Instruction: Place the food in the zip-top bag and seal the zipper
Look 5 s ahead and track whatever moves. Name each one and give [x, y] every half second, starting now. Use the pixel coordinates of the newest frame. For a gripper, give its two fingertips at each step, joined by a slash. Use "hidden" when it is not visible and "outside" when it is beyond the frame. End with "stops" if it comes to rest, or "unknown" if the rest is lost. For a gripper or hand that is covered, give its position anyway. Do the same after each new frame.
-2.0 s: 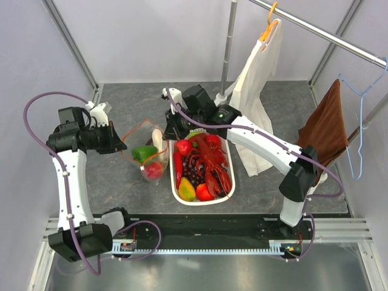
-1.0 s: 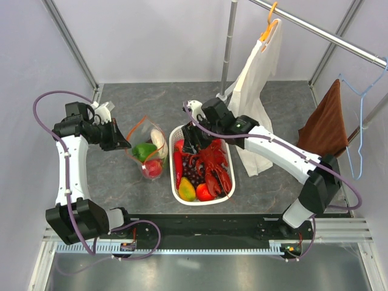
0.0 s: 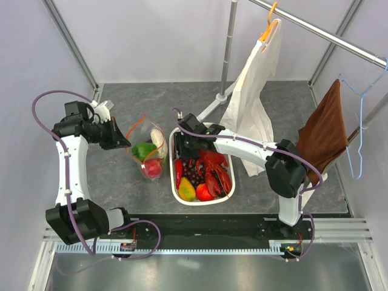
red chili pepper: [178, 168] [178, 168] [178, 168] [180, 163] [181, 137] [165, 102] [141, 124] [142, 137] [153, 161] stops
right gripper: [175, 158]/[185, 159] [173, 158]/[184, 159] [175, 159]/[183, 160] [178, 153]/[185, 154] [178, 127]/[185, 130] [162, 96]/[167, 105] [142, 117]/[139, 128] [140, 129]/[141, 140] [152, 120]/[154, 144] [174, 132]/[175, 149] [184, 168]/[194, 173]

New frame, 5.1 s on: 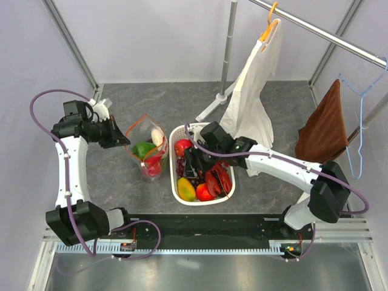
yellow-green mango: [187, 189] [187, 189] [187, 190] [187, 191] [186, 190] [184, 171] [168, 115] [138, 117] [139, 129] [148, 136] [151, 142]
red apple: [152, 167] [152, 167] [152, 167] [152, 167] [152, 167] [152, 167] [152, 167] [151, 168] [149, 168] [147, 170] [141, 172]
right gripper: [185, 172]/[196, 175] [181, 180]/[194, 182] [179, 186]/[194, 185] [179, 187]/[194, 186] [179, 185]/[193, 184] [177, 166]/[191, 165] [164, 115]/[179, 125] [140, 107]/[137, 125] [137, 118]/[138, 135] [144, 114]/[142, 135] [151, 121]/[152, 140]

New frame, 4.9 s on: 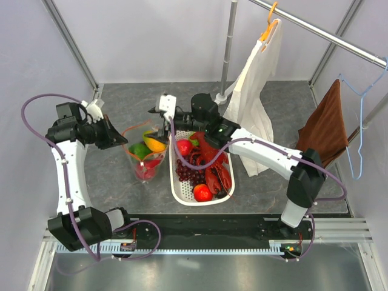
clear zip-top bag with orange zipper: [145, 150] [137, 154] [142, 149] [142, 149] [145, 153] [148, 157] [149, 157] [149, 157] [149, 153] [151, 151] [153, 154]
red chili pepper: [152, 163] [142, 168] [146, 167] [148, 165] [153, 168] [158, 172] [158, 172] [158, 172] [159, 167] [161, 169] [160, 175]
yellow-green mango: [154, 141] [144, 144] [144, 138] [144, 137] [149, 139] [154, 142] [154, 142] [154, 142] [148, 139] [150, 138] [150, 144]
green bell pepper: [140, 151] [131, 154] [132, 153] [134, 152] [143, 153] [152, 155] [152, 155] [152, 155] [148, 154] [147, 156] [149, 164]
red apple: [145, 171] [131, 173] [136, 172] [136, 170] [138, 172] [140, 175] [140, 175] [140, 175] [143, 174] [152, 174] [155, 179]
white radish: hidden hidden [147, 130] [147, 130] [147, 136] [147, 143] [147, 143] [147, 143] [147, 136] [150, 131] [151, 135]
dark purple fruit: hidden [131, 147] hidden [130, 156] [131, 158] [132, 161] [132, 161] [132, 161] [132, 161] hidden hidden
left gripper: [128, 141]/[127, 143] [124, 141]/[124, 143] [128, 134]/[128, 136] [130, 134]/[129, 136] [131, 136]/[131, 138] [132, 138]/[131, 140] [130, 131]/[131, 133] [121, 117]/[130, 124] [121, 119]/[131, 128] [130, 139]/[140, 159] [145, 140]/[149, 164]
right gripper: [149, 111]/[145, 135] [155, 149]/[169, 157] [151, 162]/[165, 173] [152, 152]/[165, 162] [157, 152]/[169, 161] [164, 158]/[176, 167] [173, 156]/[187, 164] [173, 161]/[186, 168] [168, 152]/[173, 155] [164, 150]/[166, 152] [163, 159]/[164, 162]

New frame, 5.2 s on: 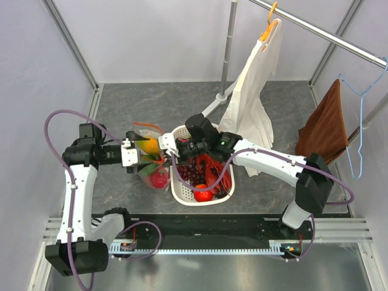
clear zip-top bag with orange zipper: [153, 156] [158, 159] [159, 160] [157, 161] [155, 158] [152, 160] [152, 161] [152, 161] [154, 165] [154, 165] [155, 168]
red chili pepper: [159, 178] [159, 182] [161, 185] [162, 186] [163, 174] [163, 176] [163, 176] [162, 176] [164, 180] [163, 181] [162, 183]
yellow-green mango: [150, 145] [159, 147] [161, 148] [160, 150] [153, 144] [147, 146] [146, 147] [146, 149] [147, 152] [149, 155] [150, 156]
green bell pepper: [149, 167] [154, 169] [155, 169] [153, 170] [148, 163] [147, 166] [147, 167] [147, 168] [147, 172] stops
red apple: [156, 180] [154, 184] [153, 185] [151, 187] [155, 183] [155, 184] [155, 185] [156, 185] [156, 189] [155, 191] [155, 192]
white radish: [151, 137] [159, 139] [161, 140] [161, 142] [151, 137] [145, 140] [144, 140] [144, 141] hidden hidden hidden
left gripper: [150, 139]/[151, 163] [162, 142]/[158, 165] [167, 152]/[163, 168] [165, 161]/[164, 166] [159, 149]/[159, 152] [153, 150]/[153, 153] [152, 151]/[152, 153] [149, 146]/[155, 159] [156, 144]/[159, 160] [159, 151]/[160, 165] [164, 153]/[164, 162]
right gripper: [162, 163]/[164, 165] [166, 168]/[168, 170] [166, 167]/[169, 172] [167, 165]/[170, 172] [174, 145]/[172, 158] [164, 145]/[164, 155] [160, 149]/[160, 153] [161, 150]/[161, 153] [163, 156]/[163, 159] [165, 157]/[165, 159] [167, 159]/[167, 162]

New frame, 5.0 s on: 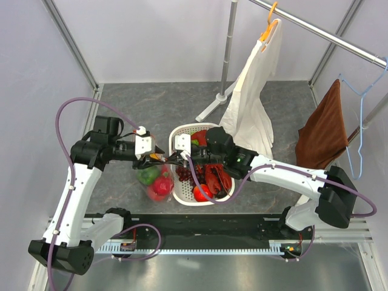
clear zip-top bag with orange zipper: [155, 168] [155, 169] [155, 173] [147, 171] [136, 166] [138, 165] [139, 165] [141, 165] [142, 164] stops
red chili pepper: [162, 183] [162, 184] [163, 184] [159, 177] [150, 160] [149, 160] [151, 164] [153, 167] [155, 166] [156, 167] [158, 167]
yellow-green mango: [150, 156] [150, 157] [147, 158] [135, 157] [119, 156] [121, 155] [124, 155] [126, 155] [127, 154] stops
green bell pepper: [148, 175] [149, 174] [149, 175] [142, 174] [136, 169] [135, 169] [135, 170] [136, 170] [138, 170] [138, 170] [142, 171]
red apple: [155, 192] [155, 193] [155, 193] [151, 189] [142, 181] [142, 178] [142, 177] [143, 176] [144, 175] [144, 177] [148, 178]
dark purple fruit: hidden hidden hidden [134, 181] [123, 178] [122, 173] [121, 170] [121, 168] [123, 169] [124, 169] [128, 168]
left gripper: [164, 153]/[164, 162] [166, 158]/[166, 161] [155, 152]/[155, 154] [133, 146]/[133, 149] [123, 142]/[123, 145] [125, 145]/[125, 147] [126, 145]/[126, 148] [126, 146]/[126, 148] [125, 145]/[125, 147] stops
right gripper: [167, 159]/[167, 162] [169, 159]/[169, 162] [169, 159]/[169, 161] [168, 157]/[168, 159] [167, 152]/[168, 162] [159, 144]/[163, 167] [147, 149]/[149, 163] [139, 151]/[139, 159] [138, 148]/[139, 158] [143, 150]/[145, 156] [146, 151]/[147, 154]

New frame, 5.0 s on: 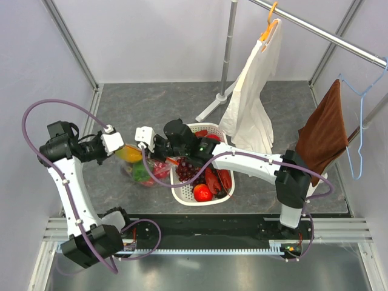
clear zip-top bag with orange zipper: [145, 165] [145, 164] [144, 164] [144, 169] [144, 169] [144, 169] [144, 169] [139, 145] [141, 121] [141, 148] [138, 157]
red chili pepper: [158, 167] [159, 164] [160, 163] [160, 167] [160, 167] [160, 166] [159, 166] [153, 137] [147, 111] [150, 153] [141, 163]
yellow-green mango: [129, 153] [131, 151] [133, 151] [132, 158] [133, 157] [133, 157] [133, 157] [124, 138] [124, 124] hidden hidden
green bell pepper: [142, 171] [143, 170] [143, 169] [143, 173] [143, 173] [143, 173] [143, 172] [141, 150] [141, 127] [138, 147] [136, 154]
red apple: [148, 178] [146, 178] [146, 179] [147, 182] [146, 182] [146, 181] [146, 181] [147, 159] [150, 118] [151, 138] [150, 149]
dark purple fruit: [129, 168] [127, 167] [126, 167] [126, 173] [126, 172] [126, 172] [126, 172] [126, 156] hidden hidden hidden
left gripper: [124, 143]/[124, 145] [118, 141]/[119, 144] [112, 135]/[114, 145] [119, 131]/[121, 157] [128, 136]/[130, 155] [137, 141]/[138, 153] [145, 146]/[145, 151] [131, 126]/[131, 129] [130, 117]/[129, 120] [142, 163]/[142, 165] [132, 172]/[131, 175]
right gripper: [146, 151]/[147, 155] [148, 149]/[149, 152] [150, 148]/[150, 151] [149, 152]/[150, 155] [149, 151]/[150, 154] [149, 150]/[149, 153] [148, 149]/[149, 153] [165, 122]/[157, 142] [179, 115]/[167, 134] [191, 119]/[180, 139] [200, 124]/[189, 145]

